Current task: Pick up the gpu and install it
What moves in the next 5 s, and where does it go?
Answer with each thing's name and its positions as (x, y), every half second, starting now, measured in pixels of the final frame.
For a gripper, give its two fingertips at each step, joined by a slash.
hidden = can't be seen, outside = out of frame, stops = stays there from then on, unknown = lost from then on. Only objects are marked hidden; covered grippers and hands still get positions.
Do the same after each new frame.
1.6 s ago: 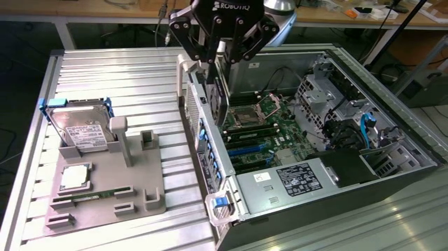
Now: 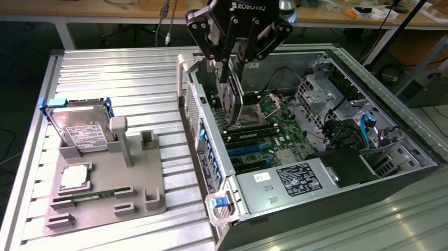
graphics card with black fan: (227, 89) (231, 89) (235, 89) (239, 88) (243, 88) (247, 87) (251, 87) (255, 87) (259, 86) (263, 86) (268, 86)
gripper: (234, 78)/(223, 78) (238, 78)/(227, 78) (241, 77)/(230, 78) (245, 77)/(234, 77) (248, 77)/(237, 77) (251, 77)/(241, 77) (256, 76)/(245, 77) (261, 76)/(250, 76) (264, 76)/(253, 76) (267, 75)/(257, 76) (271, 75)/(261, 75)

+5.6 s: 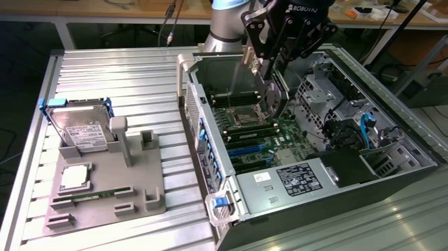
graphics card with black fan: (272, 85) (275, 85) (279, 84) (283, 84) (287, 83) (291, 83) (295, 82) (300, 82) (304, 81) (308, 81) (312, 80)
gripper: (275, 75)/(265, 75) (279, 75)/(269, 75) (283, 74)/(273, 75) (287, 74)/(277, 74) (291, 74)/(282, 74) (296, 73)/(287, 74) (303, 73)/(294, 73) (307, 73)/(298, 73) (311, 72)/(302, 72) (316, 72)/(307, 72) (320, 72)/(311, 72)

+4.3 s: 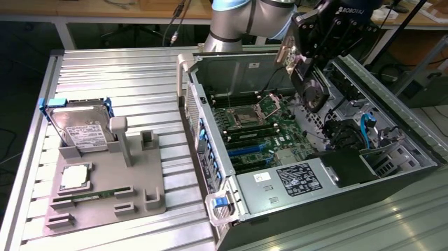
graphics card with black fan: (307, 81) (311, 80) (315, 80) (318, 79) (321, 79) (324, 79) (325, 79) (322, 79) (319, 79) (316, 79) (312, 79)
gripper: (313, 72)/(304, 72) (318, 72)/(310, 72) (322, 72)/(313, 72) (325, 71)/(317, 71) (329, 71)/(320, 71) (332, 71)/(323, 71) (333, 71)/(325, 71) (328, 71)/(320, 71) (324, 71)/(316, 71) (321, 72)/(312, 72) (314, 72)/(305, 72)

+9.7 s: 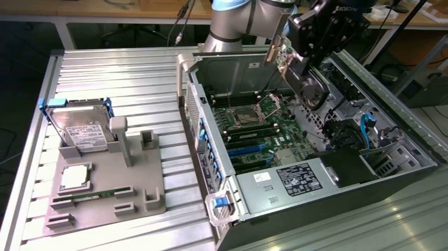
graphics card with black fan: (302, 79) (301, 78) (300, 78) (299, 78) (298, 77) (298, 77) (297, 77) (296, 76) stops

